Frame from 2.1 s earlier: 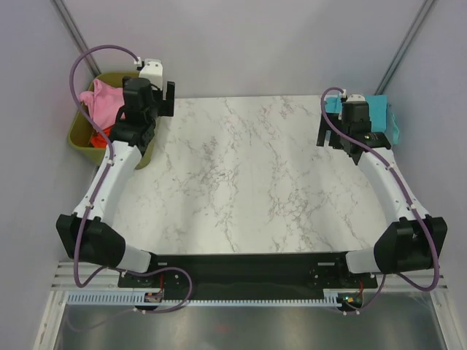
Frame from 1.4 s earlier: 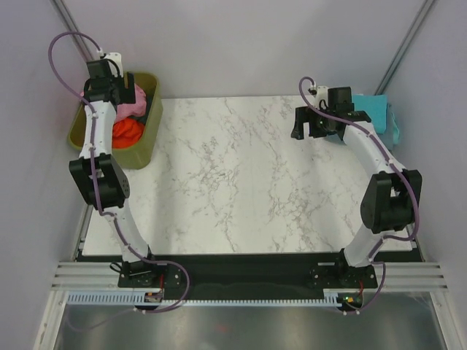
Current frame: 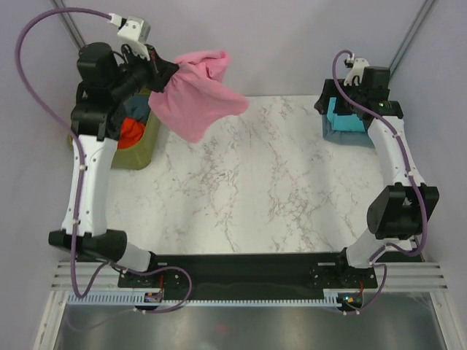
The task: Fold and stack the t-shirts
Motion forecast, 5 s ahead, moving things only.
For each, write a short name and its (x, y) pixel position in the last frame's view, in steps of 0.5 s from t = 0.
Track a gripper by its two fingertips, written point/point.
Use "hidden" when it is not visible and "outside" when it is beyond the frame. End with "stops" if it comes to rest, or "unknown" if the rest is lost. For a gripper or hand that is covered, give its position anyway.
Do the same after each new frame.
pink t-shirt: (197, 95) (271, 213) (271, 214) (271, 214) (271, 214) (276, 202) (265, 171) stops
robot's left gripper: (176, 65)/(176, 65) (180, 140)/(199, 146) (186, 174)/(204, 184) (171, 165)/(190, 169) (155, 160)/(176, 161) (159, 159)/(181, 163) (172, 154)/(192, 164) (169, 153)/(190, 162) (163, 151)/(184, 159) (161, 151)/(182, 158) (158, 151)/(179, 157)
robot's right gripper: (315, 106)/(338, 105) (304, 135)/(322, 133) (295, 198)/(308, 187) (278, 214)/(281, 200) (276, 220)/(279, 208) (265, 163)/(265, 163) (270, 140)/(285, 123) (265, 201)/(267, 185) (262, 205)/(263, 191) (260, 203)/(261, 189) (260, 204)/(260, 196)

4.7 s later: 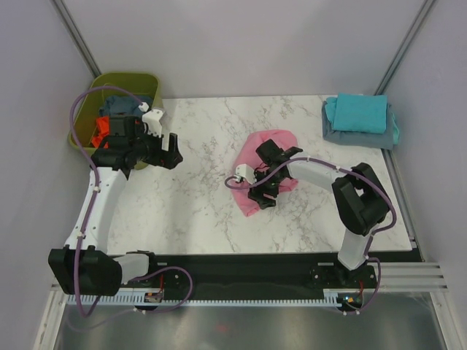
pink t-shirt: (264, 169) (264, 168) (248, 145) (259, 160) (292, 166) (302, 166) (302, 166) (301, 166) (306, 166) stops
robot's left gripper: (160, 151)/(181, 158) (158, 151)/(180, 158) (167, 152)/(187, 158) (173, 149)/(192, 157) (183, 168)/(201, 177) (200, 161)/(216, 169) (212, 153)/(228, 161) (230, 164)/(244, 174) (249, 175)/(259, 184) (251, 177)/(257, 183) (252, 179)/(252, 179)
robot's right gripper: (261, 208)/(261, 193) (260, 197)/(260, 197) (236, 115)/(236, 115) (286, 100)/(286, 100) (308, 154)/(319, 143) (312, 187)/(318, 177) (320, 190)/(321, 188) (322, 164)/(322, 164) (322, 151)/(322, 151) stops

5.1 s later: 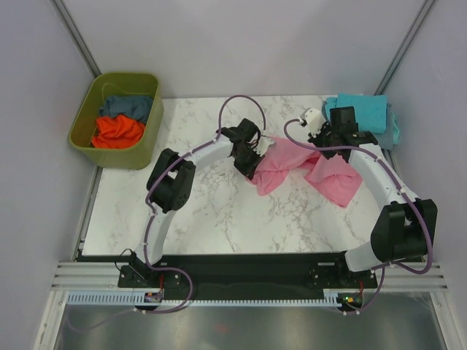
pink t-shirt: (306, 166) (272, 149) (274, 153) (262, 172) (258, 189) (259, 194) stops
robot's left gripper: (251, 178)/(251, 178) (207, 108)/(207, 108) (187, 119)/(187, 119) (166, 107)/(166, 107) (186, 162)/(186, 162) (177, 142)/(192, 149) (174, 137)/(191, 145) (179, 141)/(195, 149) stops
robot's right gripper: (321, 149)/(321, 149) (331, 112)/(331, 112) (359, 106)/(359, 106) (363, 106)/(363, 106) (301, 154)/(301, 154) (286, 135)/(294, 131) (308, 148)/(314, 146) (307, 172)/(310, 174) (311, 178)/(314, 180) stops

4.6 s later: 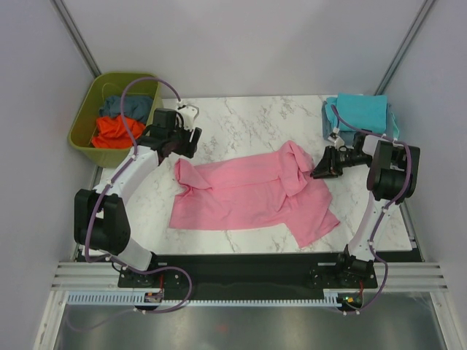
robot's left gripper: (181, 142)/(196, 149) (181, 142)/(197, 149) (183, 143)/(198, 150) (184, 144)/(200, 151) (185, 144)/(200, 151) (187, 146)/(202, 153) (187, 146)/(202, 153) (187, 146)/(202, 153) (180, 164)/(191, 172) (173, 174)/(184, 185) (176, 176)/(183, 182)
robot's right gripper: (311, 175)/(314, 177) (311, 174)/(313, 176) (311, 176)/(313, 178) (308, 174)/(311, 175) (308, 174)/(310, 176) (309, 175)/(311, 176) (308, 177)/(310, 178) (311, 177)/(311, 177) (318, 146)/(318, 146) (316, 150)/(316, 150) (315, 153)/(315, 153)

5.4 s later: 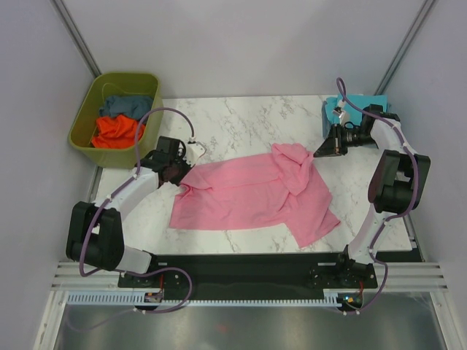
pink t-shirt: (259, 193) (259, 193) (259, 193) (259, 193) (259, 193) (256, 188) (254, 184) (258, 177) (267, 172) (281, 205) (280, 204)
robot's left gripper: (181, 175)/(181, 176) (179, 172)/(187, 180) (182, 176)/(187, 182) (185, 181)/(187, 183) (188, 176)/(188, 176) (187, 139)/(187, 139) (196, 149)/(196, 149) (168, 105)/(168, 105) (146, 124)/(146, 124) (105, 148)/(105, 148) (128, 129)/(128, 129)
robot's right gripper: (314, 155)/(314, 155) (314, 154)/(314, 154) (314, 153)/(314, 153) (314, 152)/(314, 152) (315, 149)/(315, 149) (325, 122)/(325, 122) (326, 122)/(326, 122) (359, 85)/(359, 85) (405, 94)/(405, 94) (463, 152)/(463, 152) (461, 80)/(461, 80)

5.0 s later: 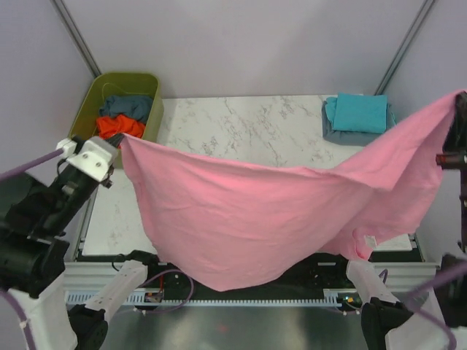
pink t-shirt: (281, 204) (263, 194) (254, 181) (249, 166) (247, 159) stops
robot's left gripper: (124, 131)/(124, 131) (173, 137)/(173, 137) (179, 121)/(179, 121) (175, 104)/(175, 104) (173, 103)/(173, 103) (173, 109)/(173, 109) (171, 106)/(171, 106) (172, 109)/(172, 109) (179, 111)/(179, 111) (178, 110)/(178, 110) (175, 115)/(175, 115)
robot's right gripper: outside (360, 87)/(360, 87) (317, 96)/(317, 96) (319, 79)/(319, 79) (315, 80)/(315, 80) (307, 87)/(307, 87) (306, 94)/(306, 94) (308, 92)/(308, 92) (312, 84)/(312, 84) (316, 81)/(316, 81) (322, 87)/(322, 87)

